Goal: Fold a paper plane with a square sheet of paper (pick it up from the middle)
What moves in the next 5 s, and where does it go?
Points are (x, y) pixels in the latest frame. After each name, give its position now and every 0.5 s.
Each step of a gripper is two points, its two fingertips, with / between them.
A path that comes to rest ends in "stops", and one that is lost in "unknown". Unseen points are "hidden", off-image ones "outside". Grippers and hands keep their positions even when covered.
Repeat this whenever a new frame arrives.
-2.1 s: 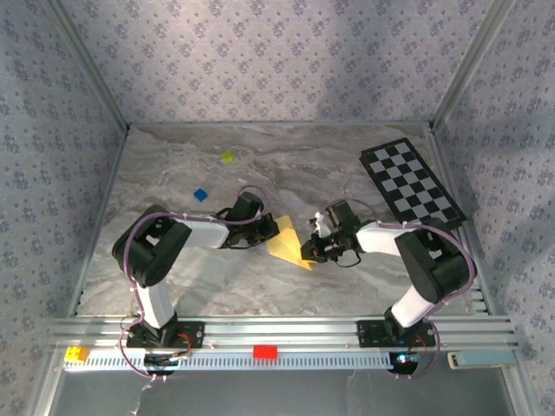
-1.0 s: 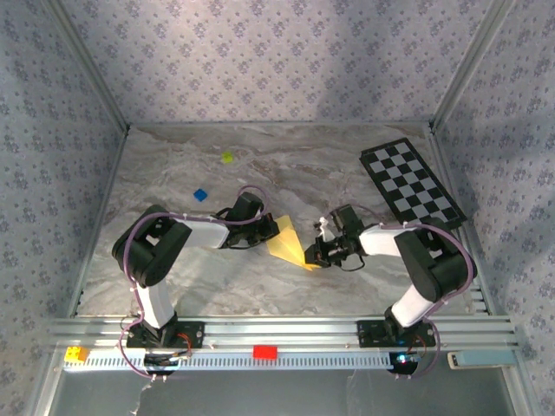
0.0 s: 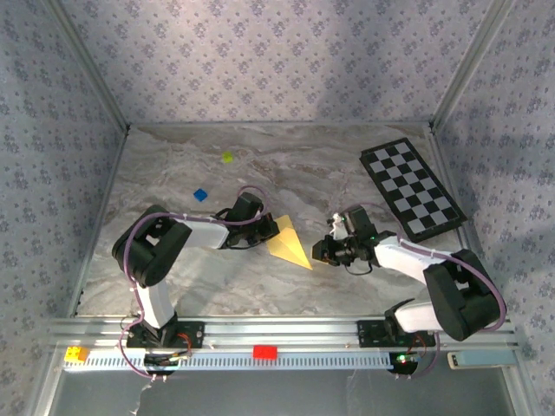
robot's left gripper: (277, 232)/(277, 232) (277, 232)/(277, 232) (277, 232)/(277, 232) (277, 232)/(277, 232) (277, 231)/(277, 231) (286, 231)/(286, 231) (284, 236)/(284, 236) (267, 223)/(267, 223) (275, 219)/(275, 219) (277, 229)/(277, 229) (278, 229)/(278, 229)
robot's right gripper: (311, 256)/(314, 257) (295, 253)/(295, 253) (302, 261)/(304, 262) (306, 258)/(308, 259) (295, 252)/(295, 252) (295, 252)/(295, 253) (296, 253)/(296, 253) (296, 253)/(296, 253) (296, 253)/(296, 253) (295, 252)/(295, 252) (284, 247)/(284, 247)

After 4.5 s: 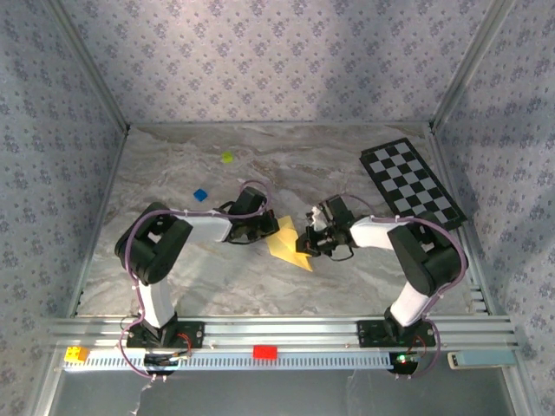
robot's right gripper: (295, 251)/(295, 251) (284, 247)/(285, 247) (299, 258)/(300, 259) (307, 253)/(308, 253) (317, 243)/(319, 244) (326, 235)/(332, 238) (327, 244)/(332, 247) (319, 255)/(325, 260) (312, 264)/(319, 269) stops

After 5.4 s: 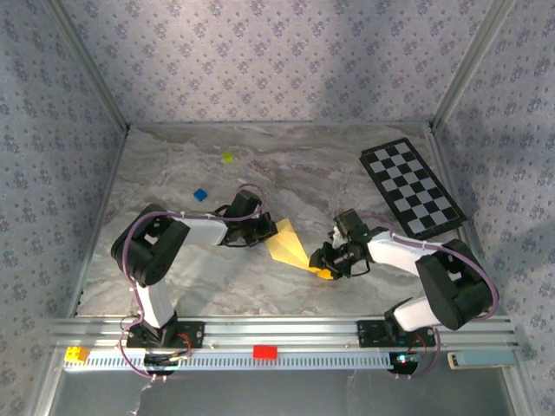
yellow folded paper: (286, 246) (286, 246) (287, 245) (287, 244) (287, 243) (294, 230) (307, 204) (297, 226) (291, 240) stops
robot's left gripper: (275, 232)/(275, 232) (275, 233)/(275, 233) (276, 233)/(276, 233) (276, 233)/(276, 233) (274, 232)/(276, 231) (260, 213)/(267, 208) (225, 225)/(237, 218) (209, 231)/(221, 222) (212, 232)/(226, 224) (227, 239)/(238, 232) (233, 235)/(244, 229)
robot's right gripper: (310, 269)/(317, 274) (306, 263)/(313, 269) (300, 254)/(308, 261) (300, 256)/(305, 260) (304, 256)/(304, 257) (309, 248)/(309, 248) (329, 222)/(329, 222) (330, 235)/(330, 235) (288, 255)/(301, 247) (303, 242)/(307, 243) (293, 251)/(295, 252)

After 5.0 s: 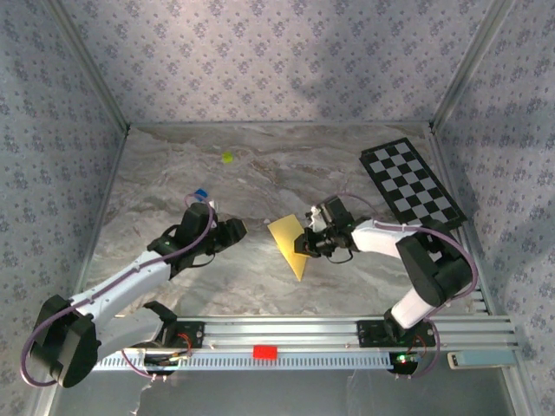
robot's left gripper: (233, 235)/(244, 229) (239, 232)/(247, 227) (262, 230)/(267, 226) (287, 237)/(288, 237) (285, 244)/(286, 243) (281, 246)/(281, 246) stops
robot's right gripper: (293, 251)/(295, 252) (288, 254)/(290, 255) (286, 252)/(290, 255) (317, 235)/(320, 238) (310, 245)/(314, 247) (307, 245)/(313, 249) (305, 247)/(311, 252) (304, 247)/(311, 252) (302, 247)/(308, 252) (303, 248)/(309, 254) (296, 247)/(302, 252)

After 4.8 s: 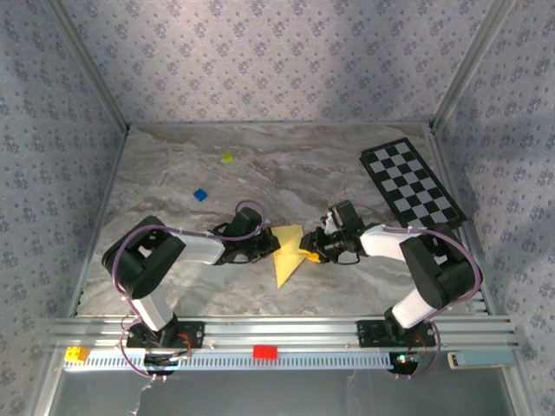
yellow folded paper: (289, 250) (289, 250) (288, 250) (288, 249) (292, 246) (296, 244) stops
robot's left gripper: (279, 247)/(279, 247) (279, 247)/(279, 247) (279, 247)/(279, 247) (277, 247)/(281, 245) (271, 243)/(283, 241) (275, 247)/(287, 249) (298, 250)/(311, 258) (288, 258)/(301, 267) (288, 258)/(295, 263) stops
robot's right gripper: (299, 250)/(305, 255) (294, 242)/(299, 247) (294, 238)/(298, 242) (297, 239)/(297, 239) (308, 237)/(308, 237) stops

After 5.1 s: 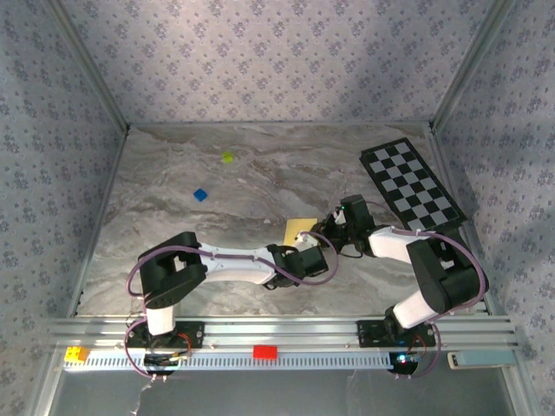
robot's right gripper: (308, 235)/(308, 235) (310, 233)/(313, 238) (320, 232)/(326, 238) (326, 231)/(331, 236) (315, 240)/(319, 242) (312, 241)/(315, 243) (312, 241)/(314, 242) (307, 241)/(308, 242) (307, 241)/(308, 242) (304, 241)/(305, 241) (302, 238)/(302, 238)

